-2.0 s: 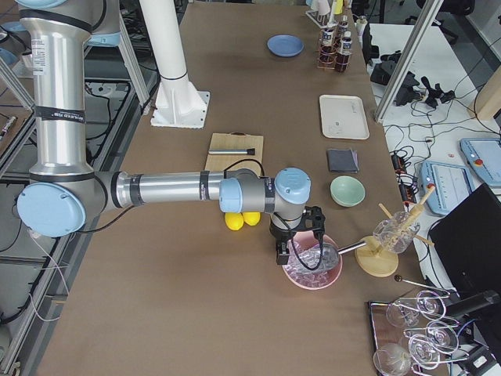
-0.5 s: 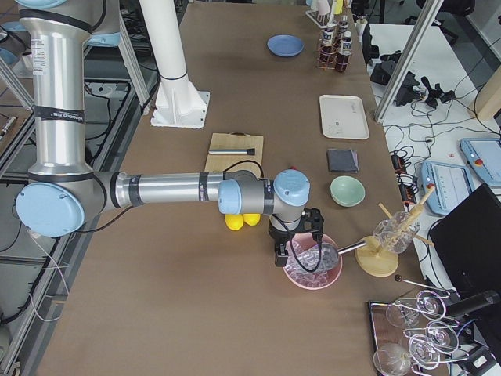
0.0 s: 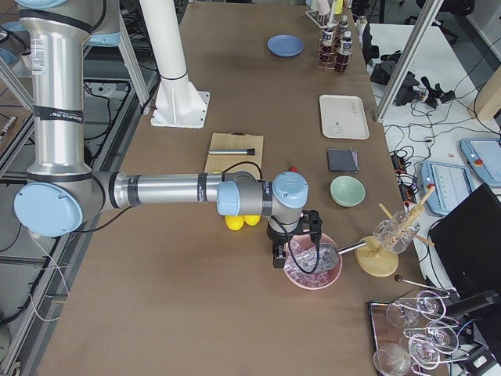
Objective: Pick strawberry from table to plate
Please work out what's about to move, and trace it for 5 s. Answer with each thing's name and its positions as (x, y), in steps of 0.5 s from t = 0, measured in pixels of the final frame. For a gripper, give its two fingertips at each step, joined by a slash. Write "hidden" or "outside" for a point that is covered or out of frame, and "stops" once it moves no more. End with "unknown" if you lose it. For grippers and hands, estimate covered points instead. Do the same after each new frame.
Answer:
blue plate: (285, 45) (285, 45) (285, 45) (285, 45) (285, 45) (285, 45) (285, 45) (285, 47) (284, 56) (282, 70) (281, 87)
robot's left gripper: outside outside outside (297, 9)/(295, 14) (294, 25)/(292, 30) (290, 32)/(287, 37) (287, 38)/(286, 40) (286, 39)/(286, 39) (287, 39)/(287, 39) (282, 58)/(282, 58) (277, 83)/(277, 83)
robot's right gripper: (275, 237)/(276, 263) (276, 235)/(277, 262) (282, 221)/(285, 247) (290, 203)/(294, 226) (292, 194)/(295, 216) stops

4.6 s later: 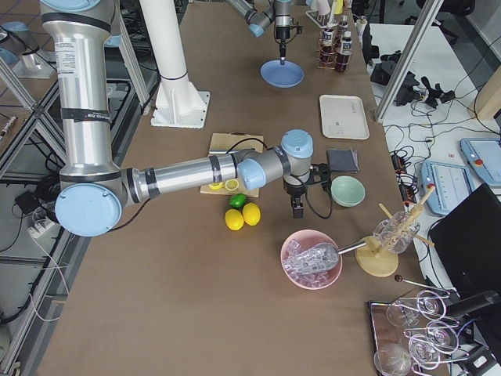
blue plate: (282, 74) (281, 91) (281, 107) stops
robot's left gripper: (280, 64)/(280, 65) (277, 88)/(277, 88) (278, 97)/(278, 97) (278, 98)/(279, 99) (282, 83)/(283, 86) (289, 61)/(289, 64) (294, 38)/(293, 41) (295, 28)/(294, 31) stops
robot's right gripper: (293, 194)/(296, 216) (293, 195)/(296, 216) (292, 195)/(296, 217) (293, 195)/(297, 217) (299, 179)/(305, 200) (301, 152)/(305, 171) (298, 150)/(300, 165) (298, 160)/(301, 174) (297, 165)/(299, 177) (294, 162)/(296, 175) (293, 166)/(294, 175)

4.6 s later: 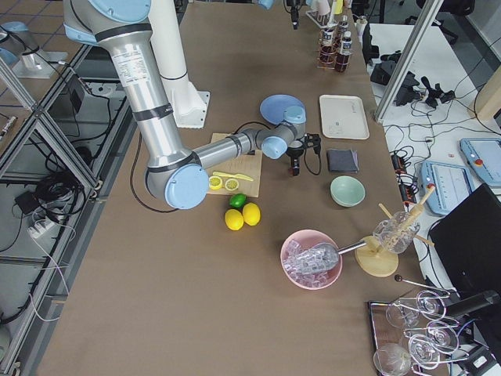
red strawberry: (293, 170) hidden hidden hidden hidden hidden hidden hidden hidden hidden (281, 111)
robot's left gripper: (295, 27)/(294, 31) (295, 27)/(294, 31) (295, 28)/(293, 31) (293, 23)/(292, 27) (293, 2)/(291, 9) outside/(288, 1) stops
robot's right gripper: (294, 163)/(295, 175) (293, 166)/(293, 174) (291, 152)/(292, 158) (286, 126)/(286, 131) (276, 112)/(275, 117) (274, 106)/(273, 111) (281, 108)/(280, 112) (283, 110)/(282, 114) (281, 111)/(281, 115) (282, 108)/(281, 116) (291, 97)/(291, 109)

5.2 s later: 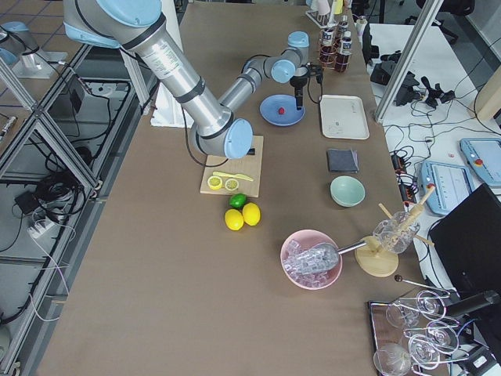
robot's right gripper: (297, 96)/(298, 109) (312, 119)/(317, 134) (316, 168)/(326, 187) (306, 209)/(318, 232) (300, 232)/(310, 257) (294, 249)/(301, 276) (292, 251)/(299, 279) stops

